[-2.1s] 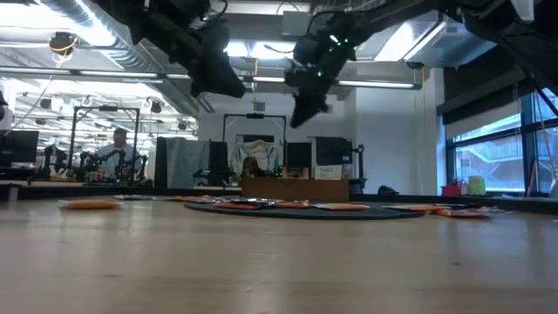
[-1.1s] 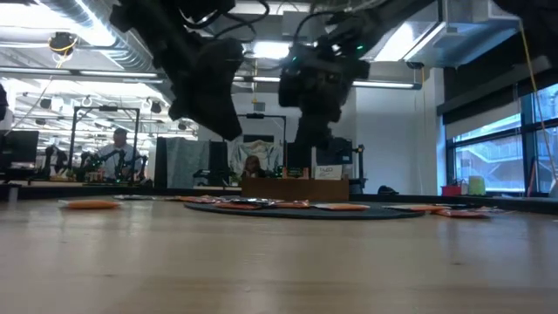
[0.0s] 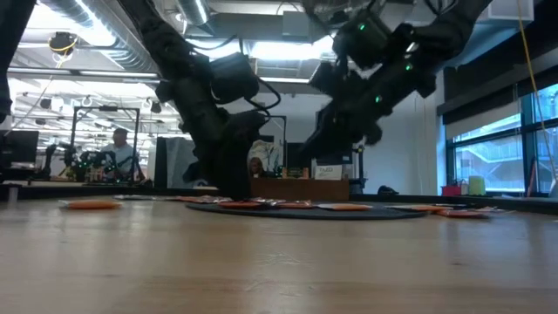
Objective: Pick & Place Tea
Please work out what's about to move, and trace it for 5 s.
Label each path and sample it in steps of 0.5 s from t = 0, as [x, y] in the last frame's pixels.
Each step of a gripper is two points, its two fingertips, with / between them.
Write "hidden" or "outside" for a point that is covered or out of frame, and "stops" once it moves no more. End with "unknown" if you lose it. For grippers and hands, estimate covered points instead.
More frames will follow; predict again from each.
dark tea packet: [261, 202] [259, 202] [259, 202] [259, 202] [259, 202] [259, 202] [261, 201] [268, 188] [279, 109] [273, 133] [266, 157]
robot's left gripper: [240, 203]/[247, 198] [241, 202]/[247, 197] [241, 202]/[248, 196] [241, 202]/[248, 196] [241, 202]/[248, 196] [241, 202]/[248, 196] [246, 198]/[254, 192] [251, 188]/[258, 181] [255, 97]/[259, 88] [249, 64]/[252, 56] [240, 77]/[243, 70]
robot's right gripper: [297, 161]/[296, 160] [296, 181]/[293, 178] [294, 180]/[288, 172] [293, 194]/[283, 182] [286, 209]/[276, 193] [280, 202]/[274, 190] [278, 200]/[276, 197] [286, 187]/[286, 187] [296, 98]/[296, 98] [277, 106]/[277, 106] [274, 145]/[274, 145]

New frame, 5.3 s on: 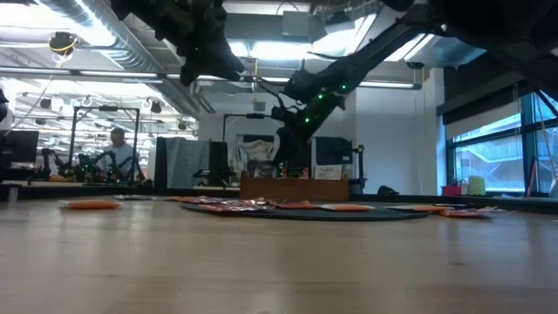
red tea packet: [230, 208] [230, 208] [230, 208] [230, 208] [230, 208] [239, 202] [243, 198] [244, 197] [244, 196] [244, 193] [244, 186]
robot's left gripper: [240, 78]/[243, 71] [240, 79]/[243, 72] [238, 80]/[242, 73] [230, 100]/[234, 93] [210, 171]/[216, 166] [211, 208]/[218, 204] [218, 212]/[225, 209] [220, 212]/[227, 209] stops
robot's right gripper: [275, 164]/[275, 164] [273, 163]/[273, 162] [273, 162]/[275, 160] [275, 141]/[277, 143] [277, 159]/[279, 168] [277, 191]/[284, 201] [269, 192]/[276, 201] [264, 182]/[271, 192] [259, 176]/[266, 186] [258, 170]/[264, 183] [260, 176]/[261, 178]

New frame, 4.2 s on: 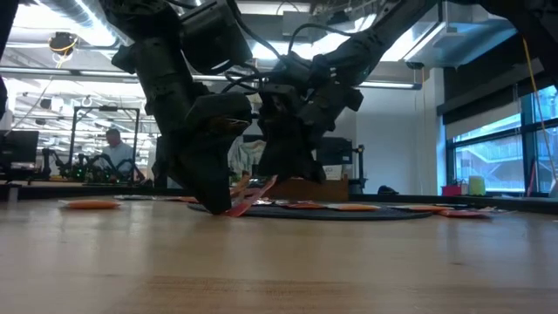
red tea packet: [244, 196] [244, 190] [244, 184] [262, 176] [280, 168] [298, 160] [297, 168] [295, 176] stops
robot's left gripper: [220, 212]/[227, 209] [220, 212]/[227, 209] [222, 184]/[228, 180] [240, 124]/[244, 119] [231, 132]/[235, 130] [231, 134]/[235, 131] [231, 134]/[235, 131] [231, 134]/[235, 131] [231, 134]/[235, 131] [254, 118]/[258, 114] [288, 140]/[293, 135]
robot's right gripper: [259, 173]/[266, 184] [257, 170]/[263, 182] [262, 164]/[262, 165] [283, 108]/[283, 108] [308, 130]/[308, 130] [307, 152]/[307, 152] [307, 161]/[307, 161] [304, 159]/[304, 158] [301, 157]/[303, 156] [299, 145]/[299, 150] [319, 154]/[320, 158]

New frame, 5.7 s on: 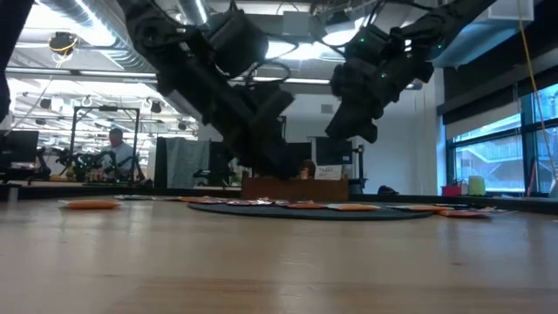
red tea packet: [303, 206] [308, 201] [309, 201] [308, 200] [301, 180] [293, 156] [290, 155] [294, 175] [294, 178] stops
robot's left gripper: [290, 178]/[296, 175] [287, 209]/[294, 207] [286, 211]/[292, 209] [284, 213]/[291, 212] [284, 210]/[290, 209] [292, 125]/[297, 120] [276, 110]/[280, 105] [272, 115]/[276, 110] [272, 115]/[276, 111] [241, 152]/[245, 149] [227, 206]/[232, 206]
robot's right gripper: [327, 135]/[329, 142] [315, 150]/[321, 163] [307, 188]/[317, 201] [302, 188]/[306, 194] [307, 186]/[307, 186] [291, 117]/[291, 117] [295, 142]/[295, 142] [299, 163]/[299, 163] [300, 163]/[304, 162] [281, 136]/[284, 144] [278, 150]/[286, 160]

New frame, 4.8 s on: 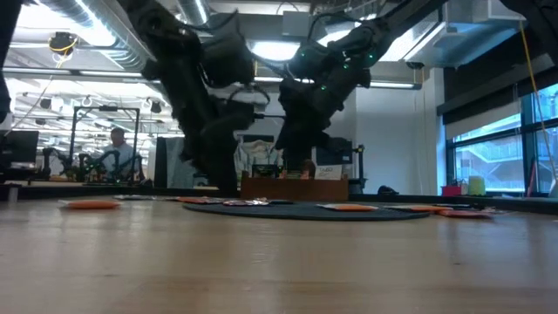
red tea packet: [246, 203] [255, 197] [256, 197] [256, 197] [263, 184] [296, 132] [299, 140] [301, 167] [300, 169] [296, 180] [296, 180]
robot's left gripper: [230, 193]/[234, 192] [232, 205]/[238, 205] [234, 205]/[239, 205] [235, 205]/[240, 204] [236, 197]/[241, 195] [248, 150]/[252, 147] [244, 153]/[248, 151] [244, 153]/[248, 151] [244, 153]/[248, 151] [251, 151]/[255, 149] [263, 189]/[269, 187]
robot's right gripper: [278, 149]/[284, 158] [277, 160]/[286, 170] [271, 178]/[281, 187] [268, 194]/[276, 202] [273, 186]/[273, 186] [308, 128]/[309, 128] [312, 138]/[312, 138] [314, 162]/[314, 162] [318, 162]/[318, 161] [306, 160]/[310, 162] [293, 165]/[297, 170]

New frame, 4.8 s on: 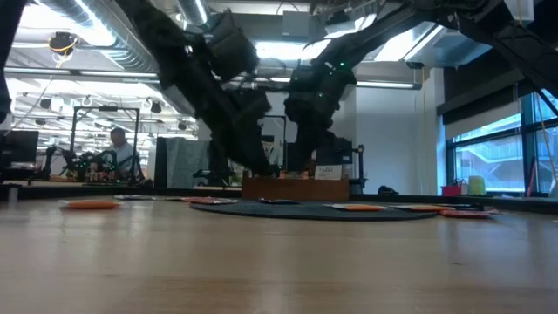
dark tea packet: [279, 201] [279, 201] [281, 200] [282, 199] [283, 198] [283, 198] [283, 199] [283, 198] [284, 196] [282, 193] [269, 185]
robot's left gripper: [264, 173]/[269, 171] [262, 191]/[269, 190] [272, 203]/[279, 202] [272, 206]/[278, 204] [270, 207]/[277, 206] [270, 208]/[276, 207] [269, 210]/[275, 209] [269, 210]/[274, 209] [269, 210]/[274, 209] [269, 210]/[274, 209] [275, 174]/[281, 172]
robot's right gripper: [296, 153]/[301, 159] [281, 178]/[286, 182] [284, 185]/[289, 189] [283, 188]/[288, 194] [285, 189]/[289, 193] [291, 195]/[291, 195] [296, 186]/[303, 193] [281, 185]/[292, 194] [284, 193]/[293, 200] [288, 192]/[289, 193] [278, 168]/[278, 168]

